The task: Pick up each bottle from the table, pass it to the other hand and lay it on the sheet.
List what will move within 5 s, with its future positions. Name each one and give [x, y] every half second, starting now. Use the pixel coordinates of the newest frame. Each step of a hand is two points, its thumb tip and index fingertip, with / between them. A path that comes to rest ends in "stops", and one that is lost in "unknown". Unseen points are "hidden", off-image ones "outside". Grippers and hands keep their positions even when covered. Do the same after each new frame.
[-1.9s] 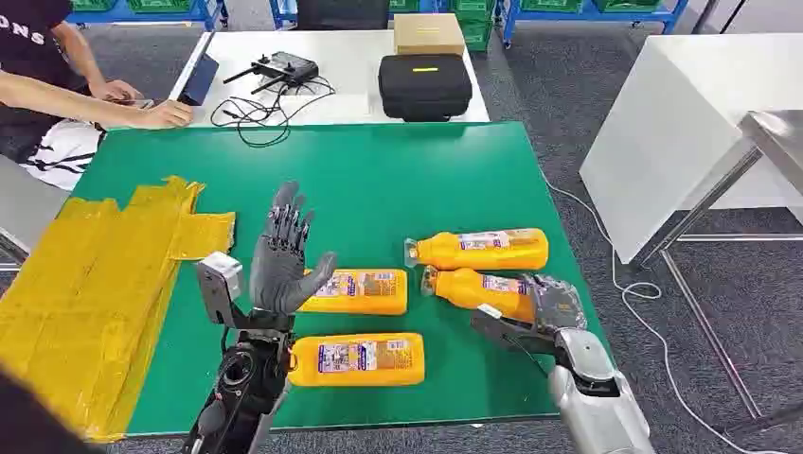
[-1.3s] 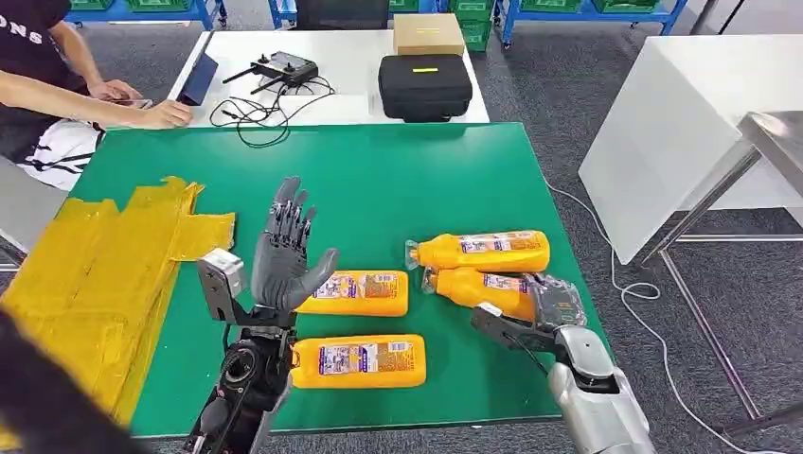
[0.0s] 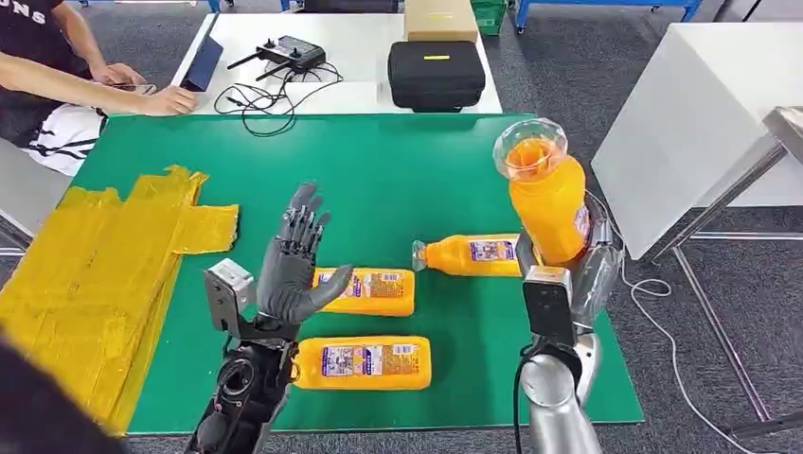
orange juice bottle: [548, 198] [384, 192] [314, 223] [287, 237] [287, 241] [246, 219] [172, 206] [142, 225] [84, 278] [64, 288] [50, 294]
left robot hand: [349, 267]/[311, 184] [366, 283]/[324, 169] [334, 266]/[289, 133] [335, 263]/[291, 140] [336, 261]/[305, 184] [294, 222]/[237, 166] [223, 218]/[186, 156] [196, 230]/[162, 172] [147, 276]/[121, 230] [117, 292]/[79, 249] [97, 303]/[49, 263]
right robot hand: [522, 241]/[587, 201] [389, 238]/[420, 174] [329, 273]/[338, 188] [322, 292]/[329, 209] [325, 295]/[334, 214] [335, 290]/[368, 201] [411, 259]/[478, 181] [428, 257]/[503, 182] [470, 255]/[547, 188] [471, 251]/[549, 184] [472, 247]/[548, 182]

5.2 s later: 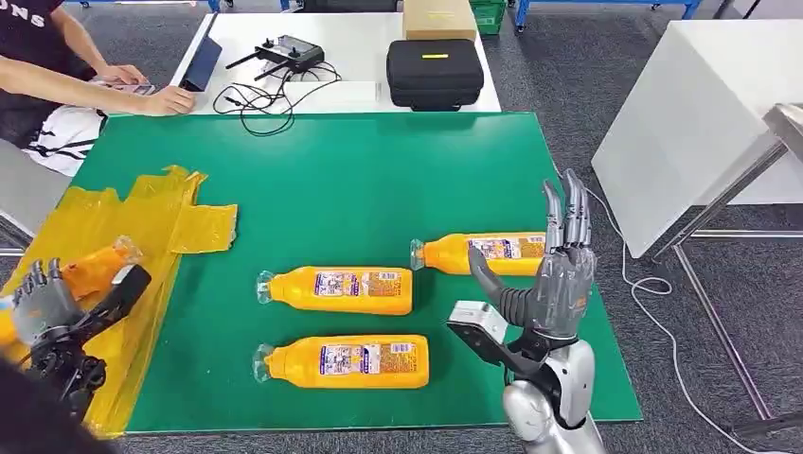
orange juice bottle: [54, 290] [78, 280] [92, 273] [92, 257] [111, 205] [150, 156] [167, 140] stops
orange juice bottle: [492, 255] [492, 255] [492, 255] [492, 255] [492, 255] [492, 255] [492, 255] [490, 261] [487, 265] [481, 242] [484, 196]
left robot hand: [105, 296]/[55, 260] [134, 284]/[76, 245] [169, 271]/[104, 233] [200, 256]/[135, 216] [223, 240]/[153, 191] [235, 230]/[161, 177] [240, 229]/[167, 175] [247, 227]/[173, 169] [253, 223]/[177, 164] [247, 231]/[171, 172] [245, 235]/[168, 167]
right robot hand: [473, 247]/[546, 183] [484, 247]/[550, 179] [516, 235]/[564, 163] [532, 231]/[561, 158] [532, 236]/[543, 178] [527, 250]/[525, 202] [523, 270]/[519, 214] [526, 289]/[521, 231] [526, 300]/[523, 247] [512, 284]/[520, 232] [508, 257]/[527, 197]
human hand on the left: [179, 89]/[196, 99] [143, 108]/[153, 120] [101, 149]/[108, 166] [77, 188]/[75, 212] [99, 173]/[94, 199] [152, 135]/[145, 160] [176, 121]/[165, 147] [178, 121]/[167, 144] [176, 125]/[171, 145] stops

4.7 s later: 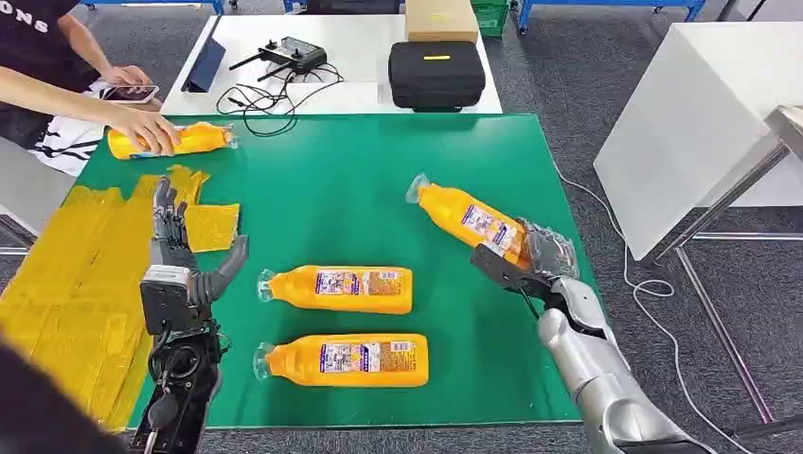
orange juice bottle: [478, 226] [488, 176] [359, 191] [279, 207] [262, 210] [257, 218] [253, 230] [252, 235] [256, 231] [215, 194] [172, 219]
left robot hand: [242, 237]/[166, 178] [247, 233]/[170, 159] [277, 231]/[209, 142] [291, 249]/[257, 147] [293, 258]/[269, 154] [289, 257]/[265, 158] [281, 253]/[258, 159] [276, 247]/[271, 173] [281, 245]/[266, 182] [255, 201]/[183, 168] [222, 223]/[164, 185]
right robot hand: [503, 272]/[518, 219] [510, 247]/[533, 182] [403, 255]/[419, 177] [341, 263]/[349, 176] [328, 265]/[334, 176] [324, 271]/[325, 186] [320, 283]/[314, 202] [319, 287]/[310, 208] [324, 283]/[316, 206] [335, 256]/[369, 163] [343, 255]/[383, 162]
human hand on the left: [181, 130]/[174, 151] [183, 123]/[176, 140] [175, 129]/[167, 157] [172, 127]/[158, 155] [166, 124]/[151, 150] [165, 124]/[154, 152] [168, 126]/[163, 156] [169, 123]/[171, 154] [158, 117]/[161, 147] [167, 120]/[169, 149] [164, 120]/[168, 149]

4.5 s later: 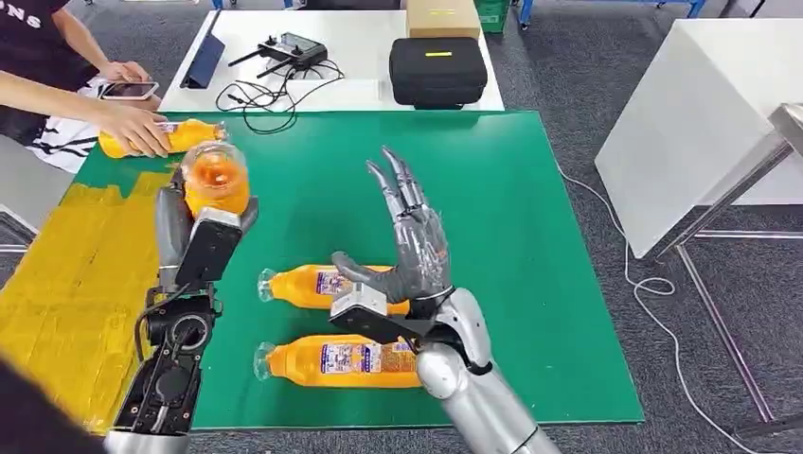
orange juice bottle: [215, 194] [172, 219] [130, 244] [88, 268] [78, 257] [68, 245] [69, 222] [128, 184] [174, 154] stops
orange juice bottle: [339, 290] [339, 290] [339, 290] [339, 290] [339, 290] [339, 290] [339, 290] [339, 290] [339, 289] [342, 286] [349, 268]
left robot hand: [255, 201]/[183, 168] [222, 223]/[164, 185] [189, 245]/[146, 202] [156, 267]/[127, 218] [191, 241]/[141, 176] [227, 214]/[155, 134] [247, 191]/[149, 100] [221, 200]/[104, 95] [199, 208]/[66, 90] stops
right robot hand: [335, 256]/[369, 163] [343, 255]/[383, 162] [352, 253]/[397, 161] [360, 252]/[412, 159] [349, 269]/[383, 180] [338, 285]/[354, 200] [327, 299]/[330, 219] [340, 302]/[348, 232] [353, 305]/[365, 244] [366, 308]/[379, 255] [381, 299]/[395, 249]
human hand on the left: [167, 120]/[169, 149] [164, 120]/[168, 149] [162, 119]/[166, 148] [159, 118]/[164, 148] [123, 151]/[116, 186] [87, 185]/[68, 223] [70, 197]/[45, 240] [127, 155]/[114, 198] [172, 122]/[167, 166] [167, 124]/[159, 166] [163, 126]/[154, 163]

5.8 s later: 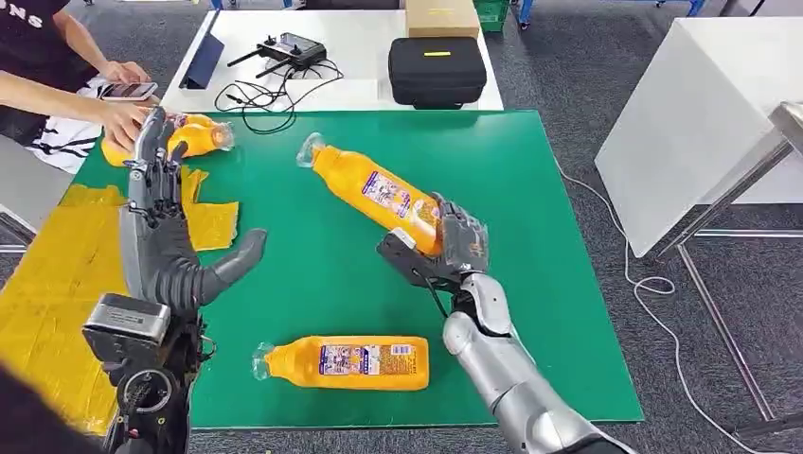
orange juice bottle: [380, 197] [369, 177] [357, 156] [334, 155] [296, 181] [278, 193] [264, 199] [256, 202] [218, 181] [142, 171] [112, 214]
left robot hand: [261, 231]/[159, 109] [293, 241]/[224, 132] [326, 252]/[289, 154] [330, 245]/[314, 162] [298, 216]/[284, 147] [292, 210]/[268, 141] [283, 206]/[259, 137] [277, 205]/[259, 149] [250, 183]/[208, 142] [189, 177]/[131, 135] [153, 226]/[130, 179]
right robot hand: [414, 253]/[434, 194] [403, 241]/[432, 177] [392, 228]/[429, 159] [375, 229]/[412, 156] [351, 249]/[376, 174] [337, 256]/[355, 182] [328, 259]/[341, 186] [324, 263]/[334, 188] [317, 273]/[337, 192] [324, 288]/[352, 200] [340, 305]/[356, 223]
human hand on the left: [153, 115]/[141, 148] [158, 118]/[145, 153] [163, 121]/[149, 159] [166, 123]/[152, 161] [168, 122]/[153, 161] [167, 123]/[153, 161] [167, 123]/[151, 160] [166, 122]/[147, 157] [164, 121]/[146, 157] stops

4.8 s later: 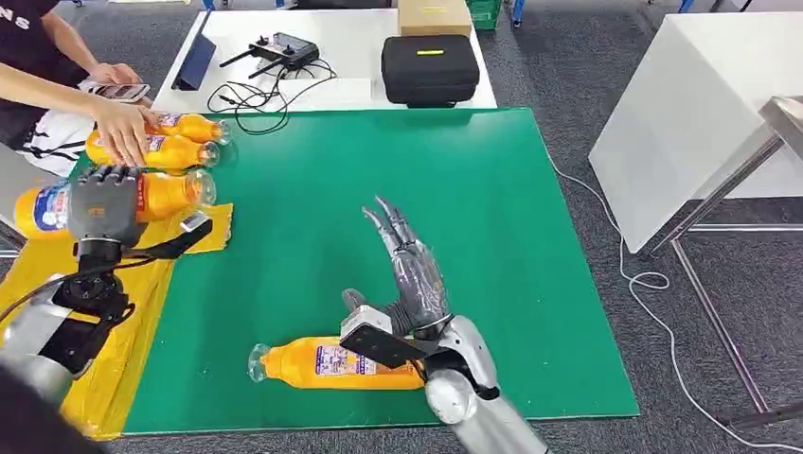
orange juice bottle: [167, 127] [168, 126] [169, 125] [170, 124] [174, 122] [178, 124] [184, 119] stops
orange juice bottle: [151, 151] [151, 149] [152, 148] [155, 145] [160, 142] [166, 145] [174, 140] [181, 137] stops
orange juice bottle: [110, 204] [114, 227] [127, 219] [146, 174] [147, 173] [152, 172] [153, 167] [147, 169] [137, 172] stops
orange juice bottle: [345, 361] [345, 361] [345, 361] [345, 361] [346, 359] [349, 351] [377, 298] [425, 225] [446, 194] [425, 200] [369, 225]
left robot hand: [156, 214]/[134, 168] [149, 243]/[125, 196] [159, 244]/[121, 191] [188, 198]/[119, 134] [209, 180]/[136, 112] [225, 177]/[154, 109] [245, 185]/[182, 118] [288, 214]/[260, 138] [316, 236]/[311, 148] [320, 243]/[318, 149] [315, 245]/[313, 150]
right robot hand: [346, 295]/[364, 209] [331, 320]/[345, 242] [315, 347]/[327, 276] [310, 383]/[317, 309] [343, 400]/[329, 329] [349, 385]/[336, 323] [370, 331]/[374, 270] [414, 262]/[444, 200] [434, 233]/[477, 173] [414, 240]/[452, 177] [363, 265]/[387, 196]
human hand on the left: [158, 123]/[144, 163] [160, 123]/[146, 162] [161, 123]/[147, 162] [162, 123]/[151, 155] [168, 119]/[158, 149] [169, 119]/[156, 150] [178, 115]/[169, 144] [164, 137]/[159, 159] [142, 158]/[133, 181] [136, 160]/[123, 190] [143, 153]/[132, 188]

